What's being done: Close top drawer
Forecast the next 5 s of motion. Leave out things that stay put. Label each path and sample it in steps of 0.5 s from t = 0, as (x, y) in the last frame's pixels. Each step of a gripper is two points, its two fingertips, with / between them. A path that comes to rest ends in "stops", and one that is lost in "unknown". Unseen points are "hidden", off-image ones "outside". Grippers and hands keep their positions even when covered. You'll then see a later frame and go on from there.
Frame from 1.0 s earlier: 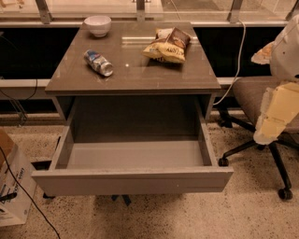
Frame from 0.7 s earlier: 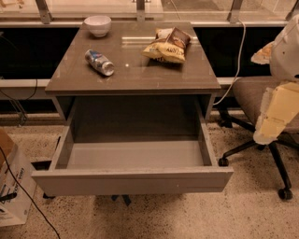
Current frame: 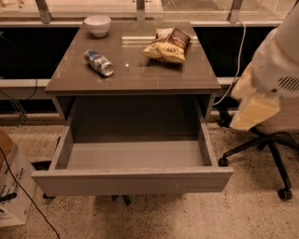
grey drawer: (134, 145) (134, 145) (134, 145) (134, 145) (134, 145) (134, 145) (134, 145) (134, 139) (134, 127) (134, 127) (134, 124)
robot gripper: (233, 95)/(235, 126) (220, 129)/(222, 144) (211, 158)/(213, 166) (206, 175)/(207, 182) (206, 174)/(207, 181) (200, 181)/(202, 188) (193, 185)/(195, 191) (188, 180)/(190, 185) (187, 173)/(188, 178) (186, 170)/(187, 174) (186, 158)/(187, 162)

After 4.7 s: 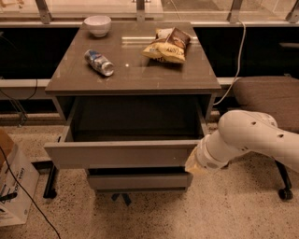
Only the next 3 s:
grey drawer: (134, 127) (134, 122) (134, 118) (134, 112) (134, 110) stops
robot gripper: (186, 166)/(187, 170) (186, 154)/(187, 158) (185, 139)/(185, 142) (184, 129)/(185, 133) (183, 124)/(184, 128) (183, 122)/(184, 125) (183, 119)/(184, 123)

